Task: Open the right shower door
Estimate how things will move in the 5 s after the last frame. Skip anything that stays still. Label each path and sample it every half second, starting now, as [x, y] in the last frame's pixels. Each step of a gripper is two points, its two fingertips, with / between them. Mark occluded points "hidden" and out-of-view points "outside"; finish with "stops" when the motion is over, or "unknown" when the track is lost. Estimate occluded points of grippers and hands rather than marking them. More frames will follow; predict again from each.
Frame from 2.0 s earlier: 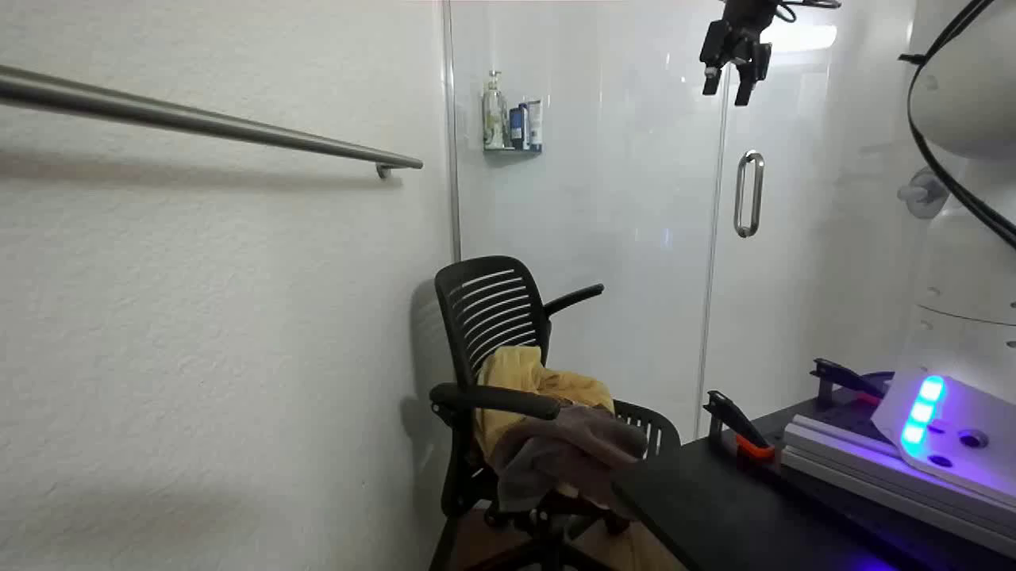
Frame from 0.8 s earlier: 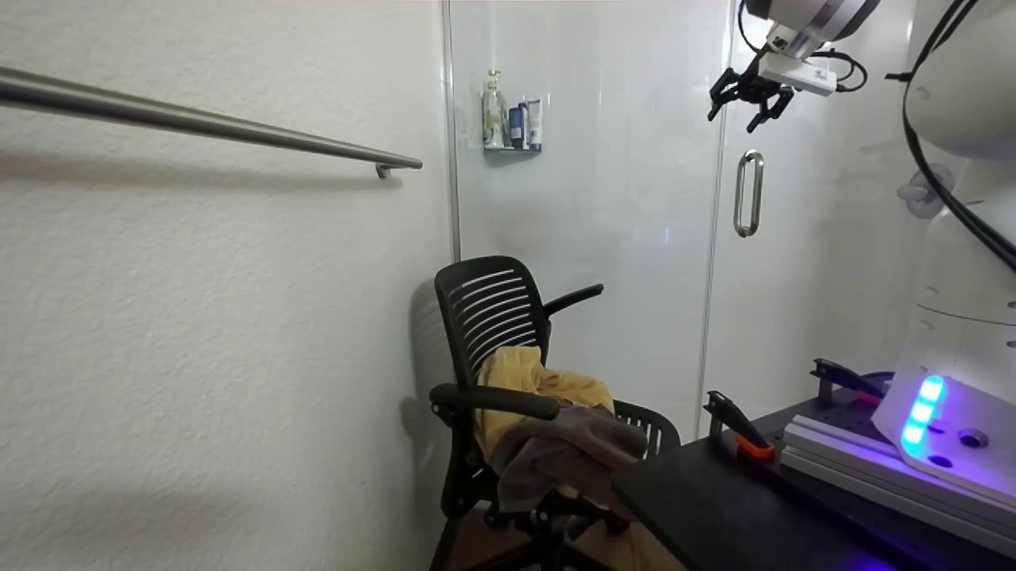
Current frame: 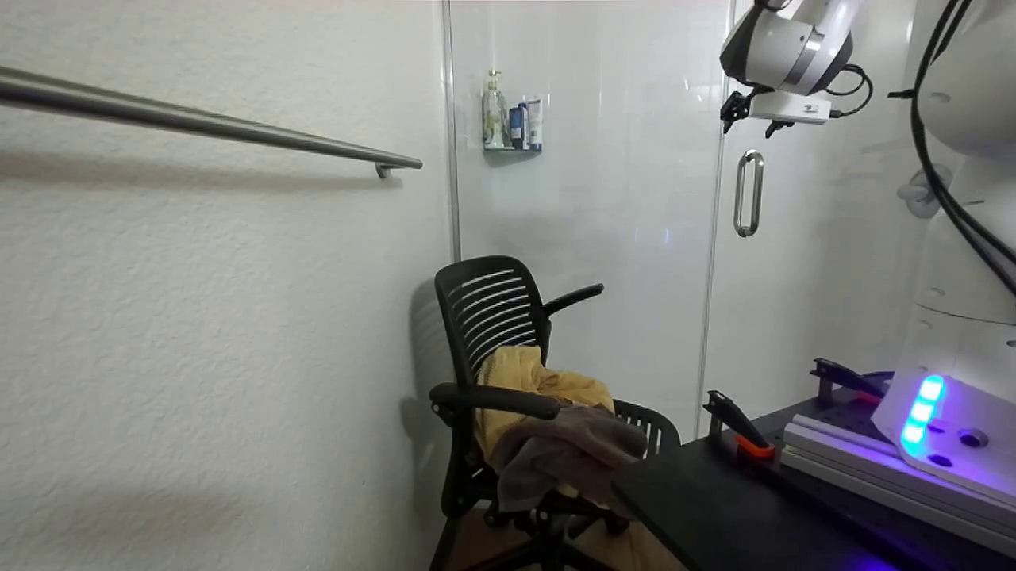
gripper: [765, 134]/[727, 131] [798, 153]/[758, 161] [791, 154]/[752, 161] [759, 128]/[723, 127] [797, 142]/[758, 147] [790, 151]/[751, 155] [784, 157]/[745, 161] [778, 163]/[744, 167] [767, 165]/[752, 166] stops

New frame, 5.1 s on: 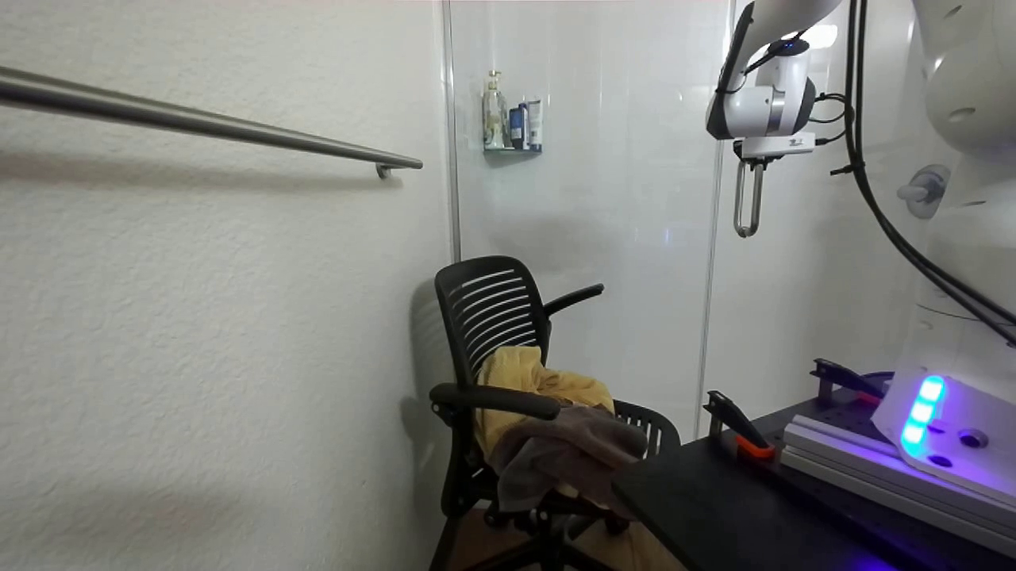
glass shower door with metal handle: [816, 214] [816, 214] [822, 214] [833, 214] [848, 214] [863, 214] [873, 214] stops
gripper: [763, 166]/[753, 167] [762, 165]/[753, 166] [770, 164]/[760, 165] [788, 164]/[778, 164] [820, 162]/[810, 162] [856, 157]/[846, 158] [877, 153]/[866, 155] [881, 99]/[859, 102] [884, 30]/[840, 38] [836, 49]/[805, 40] outside

